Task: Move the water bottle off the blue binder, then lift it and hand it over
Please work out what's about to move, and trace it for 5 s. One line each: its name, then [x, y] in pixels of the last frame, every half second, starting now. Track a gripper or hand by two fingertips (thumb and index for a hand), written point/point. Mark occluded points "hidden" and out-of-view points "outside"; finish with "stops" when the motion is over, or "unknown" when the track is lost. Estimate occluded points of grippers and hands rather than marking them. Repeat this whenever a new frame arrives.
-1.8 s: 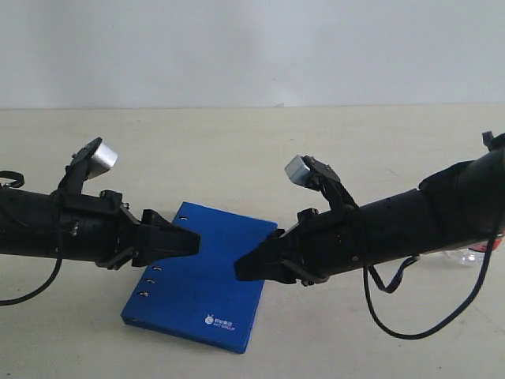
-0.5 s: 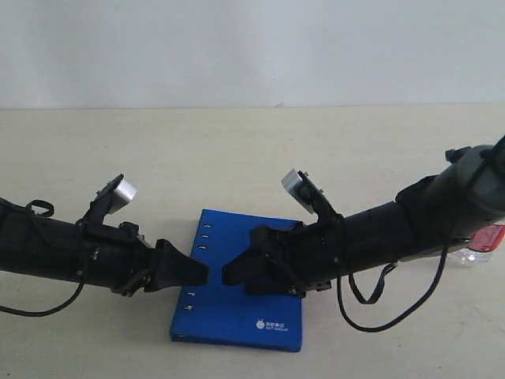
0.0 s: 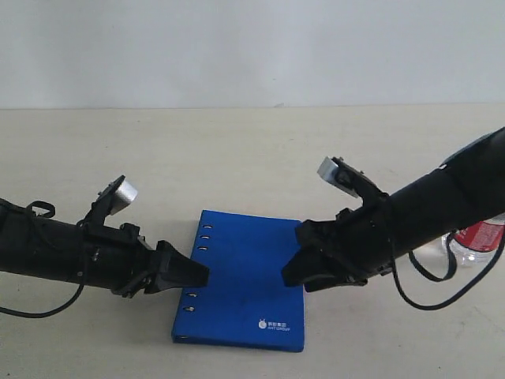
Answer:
blue binder: [245, 280] [245, 280] [241, 276] [245, 274] [246, 282] [247, 272] [248, 268] [247, 268] [245, 254] [243, 242] [244, 239]
robot's left gripper: [190, 278]/[211, 277] [189, 278]/[211, 277] [188, 275]/[209, 274] [196, 275]/[216, 275] [185, 276]/[207, 273] [192, 272]/[211, 270] [217, 255]/[229, 250] [219, 254]/[229, 250] [216, 227]/[225, 227] [213, 226]/[218, 226] [210, 225]/[215, 225]
robot's right gripper: [282, 282]/[302, 287] [275, 282]/[304, 291] [243, 272]/[259, 287] [252, 278]/[252, 279] [251, 295]/[252, 295] [256, 280]/[256, 280] [245, 297]/[245, 297] [246, 298]/[246, 297] [245, 294]/[261, 293] [260, 290]/[278, 286] [286, 258]/[320, 247]

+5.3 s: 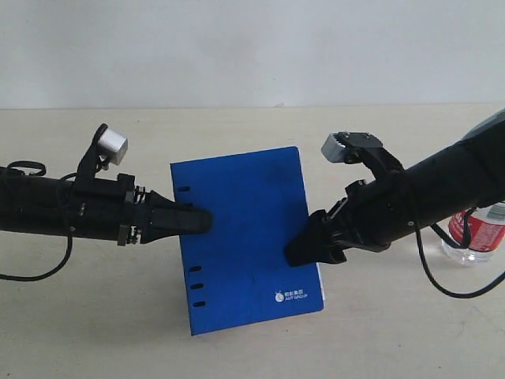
blue binder: [245, 239] [240, 230] [240, 231] [255, 237] [253, 236] [235, 235] [208, 243] [154, 178] [132, 84] [131, 66] [155, 46]
human hand: outside outside outside outside [78, 2]/[107, 2] [107, 10]/[136, 11] [122, 10]/[153, 11] [112, 8]/[140, 10] [113, 4]/[129, 3] [142, 4]/[147, 1] outside
robot's left gripper: [210, 224]/[214, 224] [208, 216]/[212, 217] [204, 216]/[208, 218] [239, 227]/[247, 235] [241, 226]/[249, 231] [230, 212]/[238, 222] [203, 230]/[211, 242] [161, 172]/[173, 176] [110, 61]/[126, 58] [119, 58]/[134, 54] [121, 54]/[137, 49]
robot's right gripper: [288, 258]/[322, 246] [282, 252]/[314, 240] [285, 237]/[292, 235] [282, 235]/[283, 235] [283, 236]/[283, 235] [273, 248]/[297, 240] [283, 276]/[303, 259] [310, 286]/[315, 282] [325, 308]/[325, 308] [324, 316]/[324, 315] [324, 316]/[324, 316]

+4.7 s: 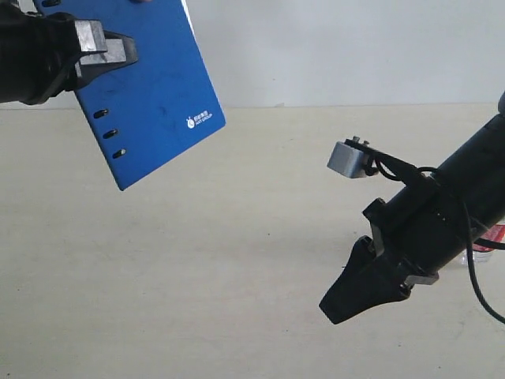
blue binder: [136, 63] [167, 35] [178, 24] [175, 49] [175, 63] [176, 57] [188, 41] [201, 62] [194, 50] [185, 59] [194, 59]
human hand: [145, 1]/[150, 0] outside outside outside [189, 2]/[189, 0] outside outside outside outside outside outside
robot's left gripper: [119, 56]/[134, 51] [115, 57]/[149, 44] [74, 71]/[90, 68] outside [27, 160]/[31, 161] [87, 199]/[90, 201] outside outside outside outside outside
robot's right gripper: [324, 316]/[324, 315] [325, 318]/[325, 317] [325, 322]/[325, 322] [333, 239]/[333, 239] [410, 210]/[410, 210] outside outside outside outside outside outside

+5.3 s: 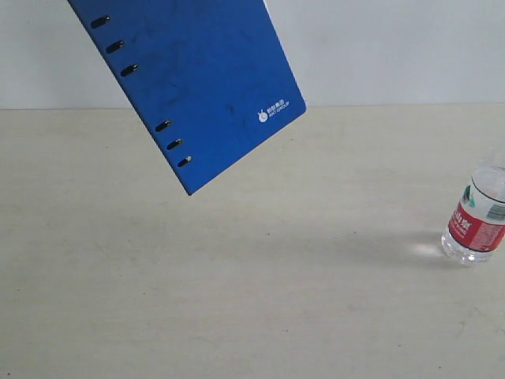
blue binder: [199, 58] [199, 58] [192, 54] [200, 74] [198, 88] [193, 87] [191, 87] [191, 83] [190, 78] [188, 75] [193, 76]
human hand: outside outside outside [212, 2]/[215, 0] [212, 13]/[218, 2] [206, 14]/[212, 2] [203, 14]/[210, 2] [203, 10]/[209, 1] [201, 6]/[207, 0] [199, 4]/[205, 0] [204, 4]/[209, 0]

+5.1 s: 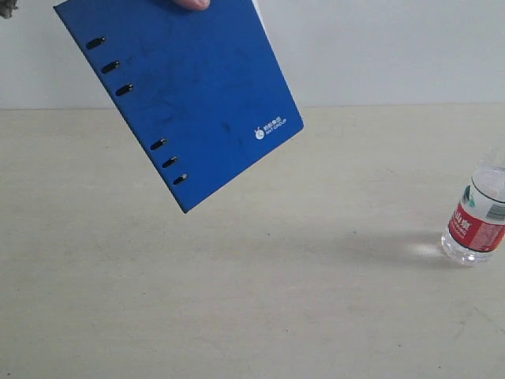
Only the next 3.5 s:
blue binder: [194, 77] [178, 112] [166, 129] [172, 126] [162, 134] [165, 144] [159, 155] [165, 161]
human hand: [205, 4]/[211, 0] [187, 43]/[195, 16] [174, 65]/[181, 28] [181, 62]/[188, 25] [174, 73]/[182, 36] [178, 80]/[187, 41] [171, 91]/[180, 53] [178, 97]/[185, 58]

